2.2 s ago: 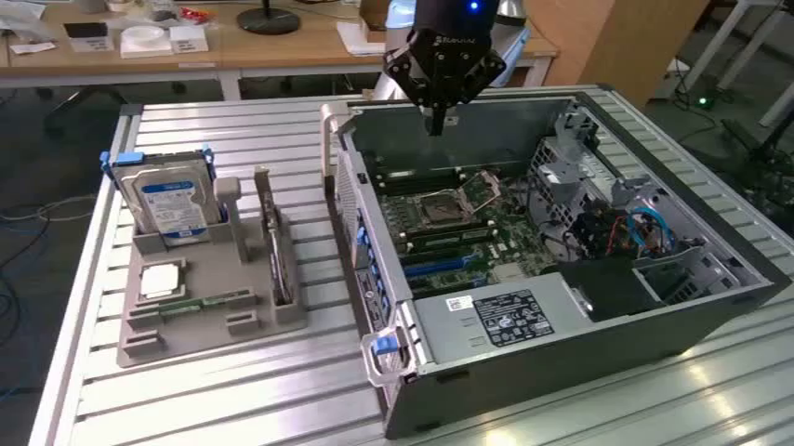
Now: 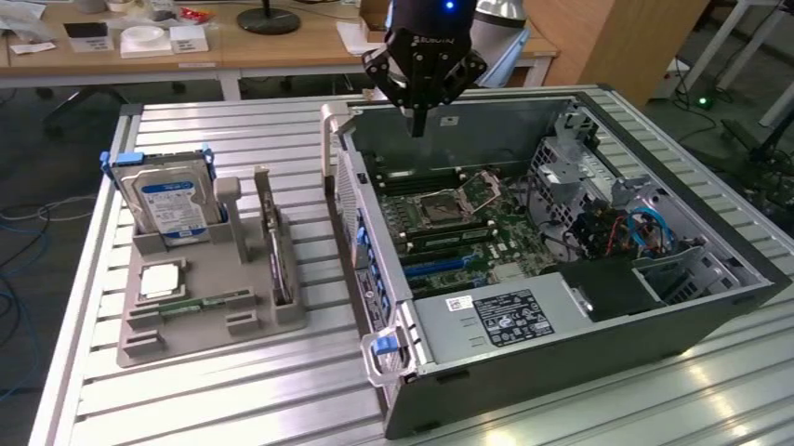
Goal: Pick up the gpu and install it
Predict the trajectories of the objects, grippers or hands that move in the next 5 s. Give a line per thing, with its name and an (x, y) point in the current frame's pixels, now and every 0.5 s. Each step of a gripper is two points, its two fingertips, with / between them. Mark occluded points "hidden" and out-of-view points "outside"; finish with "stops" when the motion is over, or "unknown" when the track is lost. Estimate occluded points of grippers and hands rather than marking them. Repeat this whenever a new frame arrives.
gripper: (414, 133)/(414, 133) (407, 133)/(406, 133) (399, 134)/(399, 134) (392, 135)/(391, 135) (384, 135)/(384, 135) (377, 136)/(376, 136) (369, 137)/(368, 137) (361, 137)/(360, 137) (353, 138)/(352, 138) (345, 139)/(344, 139) (336, 139)/(336, 139)

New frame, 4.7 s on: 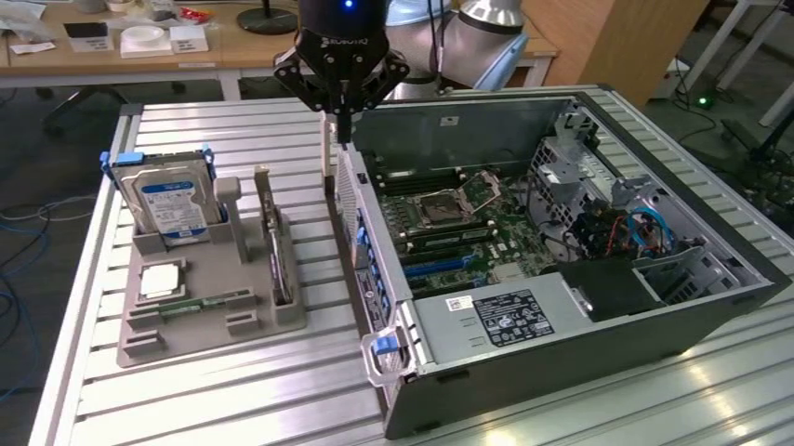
gripper: (341, 139)/(341, 139) (333, 140)/(332, 140) (324, 141)/(323, 141) (315, 141)/(314, 141) (305, 142)/(305, 142) (296, 143)/(295, 143) (286, 144)/(286, 144) (276, 144)/(276, 144) (266, 145)/(266, 145) (256, 146)/(256, 146) (246, 147)/(245, 147)

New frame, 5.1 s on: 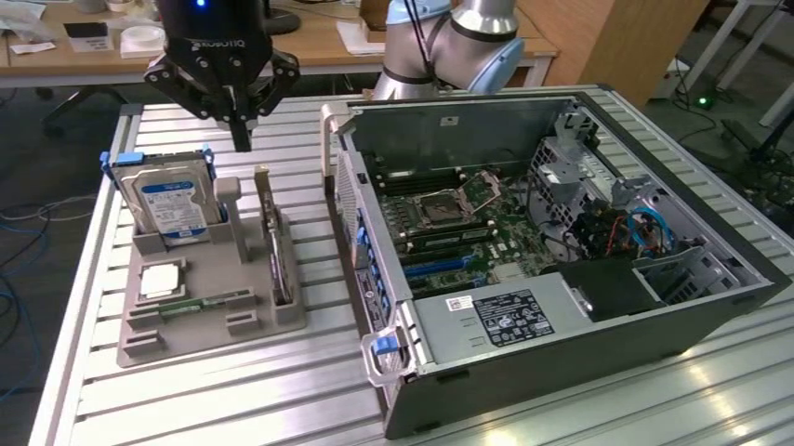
gripper: (244, 147)/(243, 147) (235, 148)/(235, 148) (235, 148)/(235, 148) (235, 148)/(235, 148) (236, 148)/(234, 148) (248, 147)/(222, 149) (256, 146)/(212, 148) (260, 149)/(209, 153) (263, 155)/(213, 160) (267, 162)/(219, 167) (269, 166)/(221, 171)

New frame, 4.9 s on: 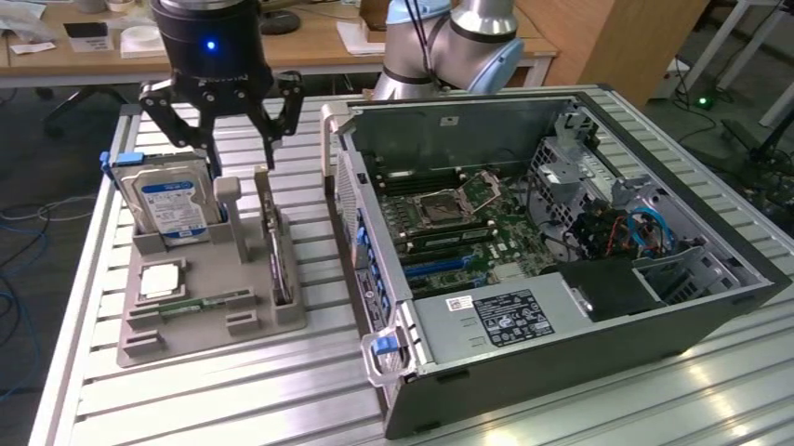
gripper: (269, 165)/(221, 171) (269, 170)/(222, 175) (271, 173)/(223, 179) (271, 177)/(225, 182) (272, 179)/(225, 184) (276, 181)/(223, 187) (277, 185)/(225, 191) (279, 191)/(228, 197) (282, 196)/(231, 202) (283, 202)/(233, 208) (284, 207)/(235, 213)

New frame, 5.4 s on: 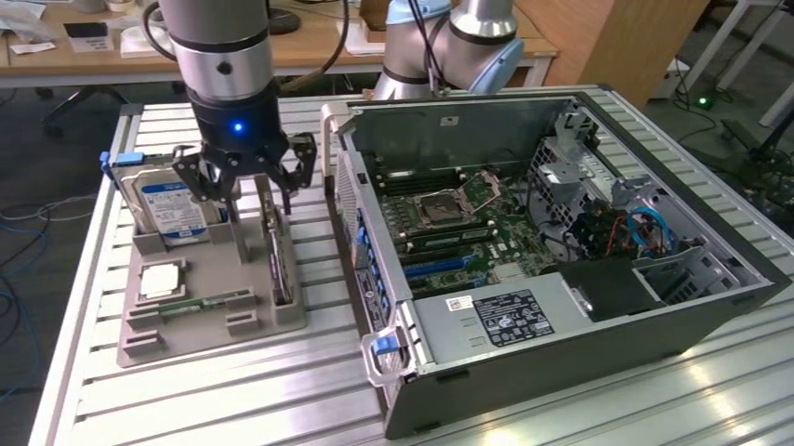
gripper: (285, 211)/(237, 217) (286, 216)/(239, 222) (288, 220)/(241, 227) (289, 224)/(243, 231) (290, 229)/(244, 236) (290, 233)/(245, 240) (291, 238)/(246, 245) (292, 242)/(247, 250) (294, 247)/(249, 254) (295, 250)/(251, 258) (296, 254)/(253, 261)

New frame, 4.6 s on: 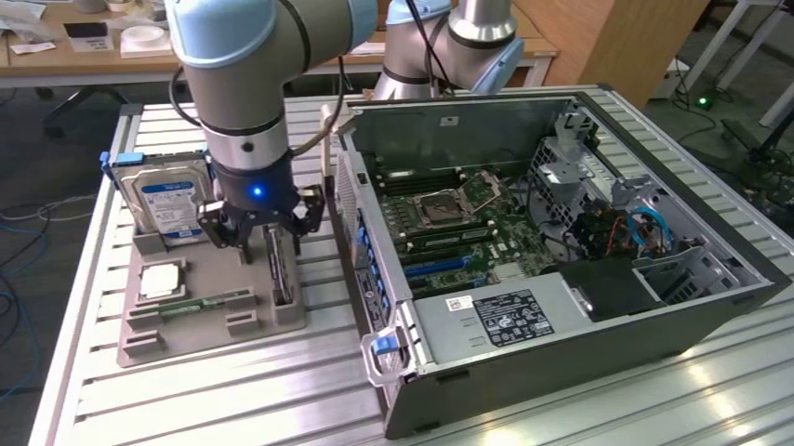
gripper: (295, 251)/(251, 258) (296, 254)/(253, 262) (296, 255)/(253, 262) (294, 256)/(256, 262) (291, 257)/(260, 262) (289, 257)/(263, 262) (289, 257)/(264, 262) stops

